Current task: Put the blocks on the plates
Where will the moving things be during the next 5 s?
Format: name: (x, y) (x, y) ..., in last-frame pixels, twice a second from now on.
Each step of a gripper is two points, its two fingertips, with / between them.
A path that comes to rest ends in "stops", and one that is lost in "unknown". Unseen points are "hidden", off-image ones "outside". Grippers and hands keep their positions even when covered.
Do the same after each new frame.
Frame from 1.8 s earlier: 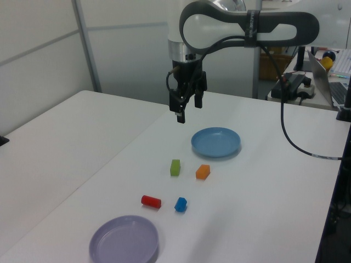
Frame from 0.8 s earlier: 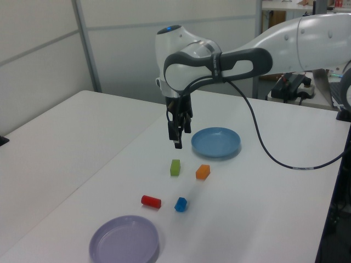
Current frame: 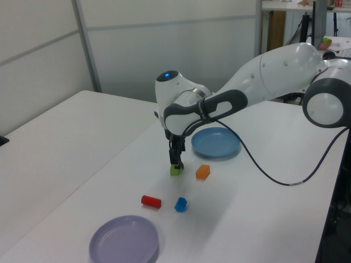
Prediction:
green block: (175, 168) (175, 168) (175, 167) (192, 139) (205, 137) (212, 143) stops
orange block: (203, 172) (203, 172) (203, 172) (203, 172) (203, 172) (203, 172) (203, 172) (203, 172) (203, 173) (201, 170) (205, 146)
gripper: (183, 151)/(179, 167) (184, 161)/(180, 177) (182, 164)/(179, 175) (196, 134)/(191, 143) (218, 136)/(213, 145) (219, 136)/(213, 148) (209, 138)/(201, 150) (205, 157)/(197, 170) (210, 169)/(203, 179) (206, 171)/(201, 179) (206, 143)/(200, 150)

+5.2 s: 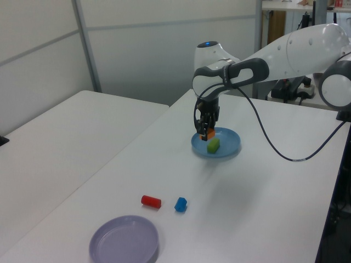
orange block: (207, 134) (198, 134) (209, 138) (209, 138) (209, 138) hidden hidden hidden hidden (209, 138) (209, 138)
red cylinder block: (151, 202) (151, 202) (151, 202) (151, 202) (151, 202) (151, 202) (152, 202) (149, 199) (132, 209) (127, 231) (126, 238)
gripper: (212, 134)/(205, 140) (202, 134)/(196, 140) (206, 129)/(196, 140) (179, 144)/(166, 157) (162, 165)/(149, 180) (157, 186)/(145, 204) (160, 198)/(151, 210) (155, 199)/(151, 205) (137, 201)/(132, 208) (131, 230)/(127, 239) (133, 225)/(124, 245)

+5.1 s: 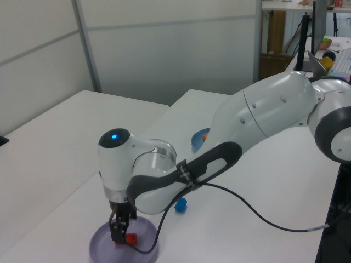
red cylinder block: (126, 239) (126, 238) (126, 238) (126, 237) (125, 239) (125, 240) (124, 240) (121, 238) (112, 239) (105, 239) (105, 239)
blue block: (181, 205) (181, 205) (181, 205) (181, 205) (177, 201) (157, 214) (133, 246) stops
gripper: (133, 220)/(123, 242) (164, 185)/(154, 206) (188, 195)/(182, 215) (186, 199)/(181, 213) (182, 201)/(179, 209) (158, 208)/(154, 217) (135, 241)/(131, 252) (135, 236)/(126, 255) (148, 194)/(133, 217) (188, 136)/(171, 154) (211, 106)/(193, 120)

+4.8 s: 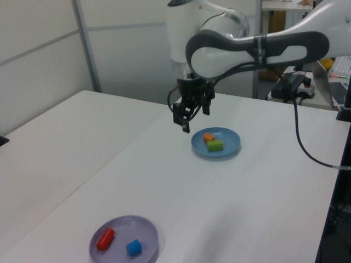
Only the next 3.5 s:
gripper: (205, 115)/(187, 132) (213, 103)/(195, 114) (209, 110)/(192, 122) (207, 116)/(190, 128) (208, 116)/(195, 130) (209, 117)/(198, 132) stops

